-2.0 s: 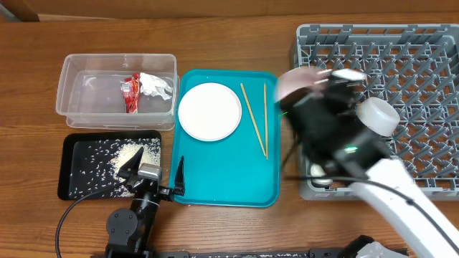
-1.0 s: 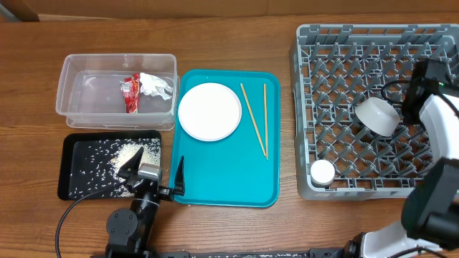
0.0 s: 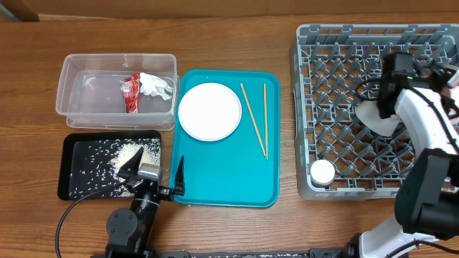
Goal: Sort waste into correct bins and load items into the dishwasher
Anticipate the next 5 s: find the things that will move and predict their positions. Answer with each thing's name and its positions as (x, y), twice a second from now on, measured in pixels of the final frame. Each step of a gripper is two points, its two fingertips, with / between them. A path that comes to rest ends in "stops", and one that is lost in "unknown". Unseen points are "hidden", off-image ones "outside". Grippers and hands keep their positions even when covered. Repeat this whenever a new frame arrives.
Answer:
pink bowl: (454, 97) hidden (434, 108) (417, 118) stops
pale pink plate: (209, 112) (209, 112) (209, 112) (209, 112) (209, 112) (223, 106) (291, 76) (359, 45) (367, 52) (361, 67) (360, 70)
robot's right gripper: outside outside (434, 107)/(446, 109) (357, 78)/(381, 80) (227, 118)/(245, 114) (234, 129)/(240, 130) (254, 106)/(255, 106) (379, 62)/(380, 62) (403, 63)/(403, 63) (361, 61)/(384, 64) (242, 104)/(260, 97)

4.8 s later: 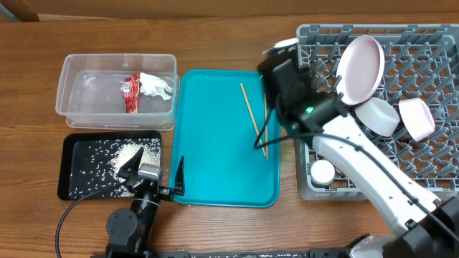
wooden chopstick: (253, 120) (253, 121) (259, 116) (294, 87) (314, 76) (314, 90) (313, 105) stops
robot's right gripper: (272, 81)/(296, 76) (245, 124)/(261, 119) (257, 130)/(257, 130) (270, 84)/(270, 84) (311, 95)/(318, 94) (256, 103)/(271, 99) (264, 118)/(271, 117) (268, 128)/(268, 128) (256, 107)/(272, 104) (263, 129)/(269, 128) (265, 120)/(265, 120)

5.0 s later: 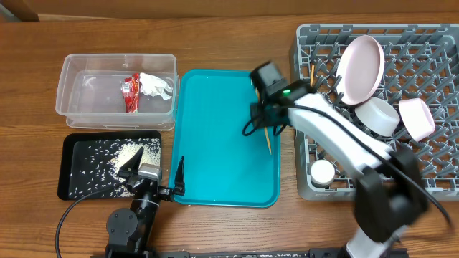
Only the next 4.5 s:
wooden chopstick: (263, 116) (308, 73) (313, 102) hidden hidden (314, 106) stops
robot's right gripper: (265, 114)/(265, 114) (309, 84)/(310, 84) (294, 94)/(311, 92) (261, 122)/(297, 108) (315, 115)/(361, 102) (339, 144)/(382, 140) (321, 151)/(357, 144) stops

